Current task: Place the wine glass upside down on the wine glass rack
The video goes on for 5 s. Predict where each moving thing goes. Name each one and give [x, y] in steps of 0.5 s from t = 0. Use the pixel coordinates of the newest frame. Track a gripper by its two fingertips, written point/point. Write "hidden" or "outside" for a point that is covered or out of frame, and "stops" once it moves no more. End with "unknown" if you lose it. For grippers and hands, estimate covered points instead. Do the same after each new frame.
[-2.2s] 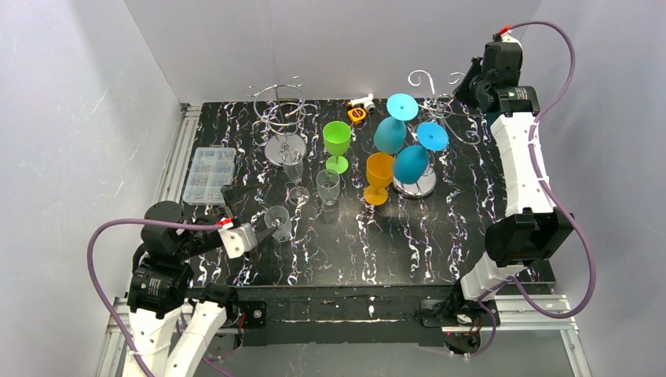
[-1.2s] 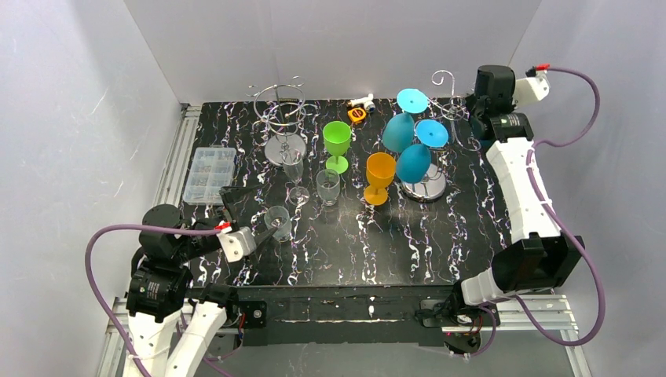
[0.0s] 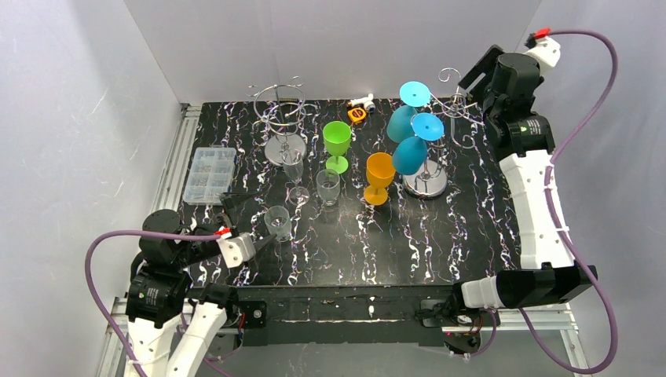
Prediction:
robot's right gripper: [472, 72]/[498, 90] [458, 98]/[484, 103] [447, 105]/[474, 106] [447, 108]/[473, 108] [451, 109]/[469, 109] [451, 107]/[464, 109] [457, 110]/[460, 111] [464, 109]/[464, 109] [456, 87]/[486, 100] [450, 111]/[481, 115] [444, 114]/[469, 114]

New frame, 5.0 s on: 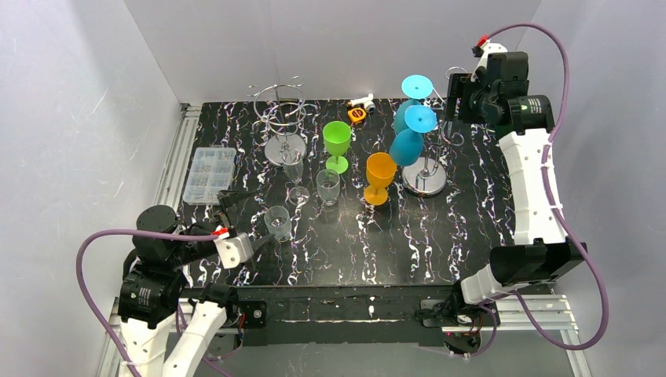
teal-blue wine glass: [409, 107] [409, 107] [414, 103] [419, 98] stops
bright blue wine glass: [411, 137] [410, 136] [406, 130] [401, 123] [397, 117] [403, 125] stops
robot's right gripper: [444, 112]/[472, 113] [444, 114]/[463, 114] [445, 112]/[464, 115] [450, 102]/[463, 110] [458, 109]/[458, 110] [458, 92]/[474, 109] [475, 79]/[496, 96] [462, 119]/[491, 131] [458, 121]/[482, 125] [456, 119]/[476, 122] [463, 110]/[486, 114]

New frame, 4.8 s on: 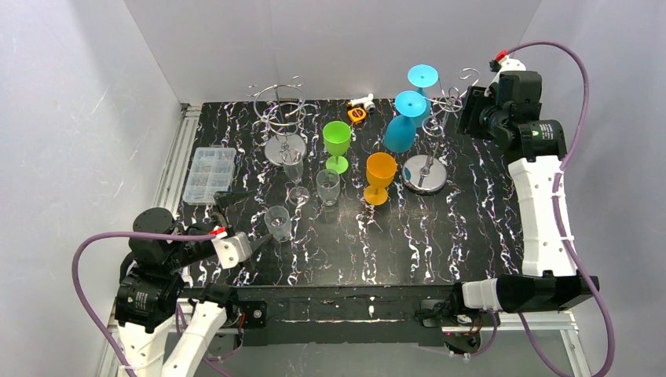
chrome wine glass rack: [439, 130] [441, 131] [441, 131] [441, 131] [444, 131] [446, 128] [443, 123] [441, 120] stops
teal-blue wine glass: [420, 97] [424, 98] [425, 98] [425, 97] [435, 95] [446, 90] [441, 85] [440, 81] [440, 81] [443, 79] [438, 76]
bright blue wine glass: [404, 124] [405, 124] [405, 123] [404, 121] [412, 115] [419, 106] [412, 100] stops
robot's left gripper: [255, 193]/[272, 231] [255, 193]/[272, 231] [254, 192]/[272, 230] [254, 192]/[271, 230] [254, 192]/[271, 230] [253, 192]/[271, 231] [252, 198]/[270, 237] [252, 203]/[270, 242] stops
robot's right gripper: [456, 122]/[477, 126] [463, 108]/[487, 112] [447, 116]/[465, 117] [452, 125]/[455, 125] [457, 125]/[457, 125] [453, 116]/[453, 116] [444, 108]/[444, 109] [436, 99]/[445, 109] [434, 93]/[450, 108] [439, 75]/[459, 94] [446, 64]/[466, 82]

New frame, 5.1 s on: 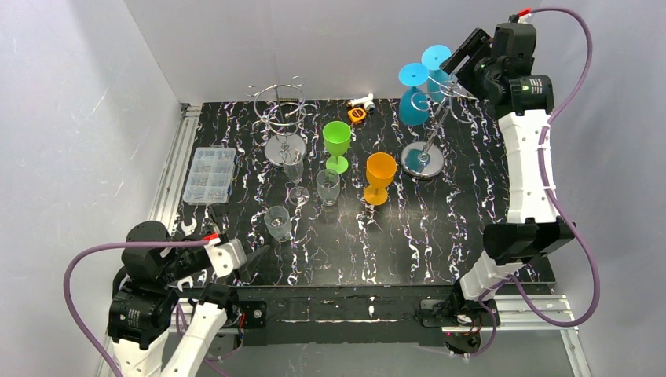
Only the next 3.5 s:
bright blue wine glass: [414, 96] [406, 98] stops
orange wine glass: [379, 177] [379, 177] [379, 177] [378, 178] [376, 182] [370, 173] [360, 154] [350, 135]
robot's left gripper: [249, 204]/[269, 242] [243, 191]/[266, 227] [225, 181]/[257, 211] [233, 189]/[262, 216] [234, 192]/[263, 219] [248, 189]/[275, 211] [276, 151]/[298, 161] [283, 146]/[301, 155]
robot's right gripper: [444, 64]/[464, 82] [387, 125]/[412, 132] [382, 180]/[403, 181] [386, 167]/[404, 170] [394, 176]/[396, 177] [408, 159]/[408, 159] [392, 132]/[392, 132] [378, 126]/[378, 126]

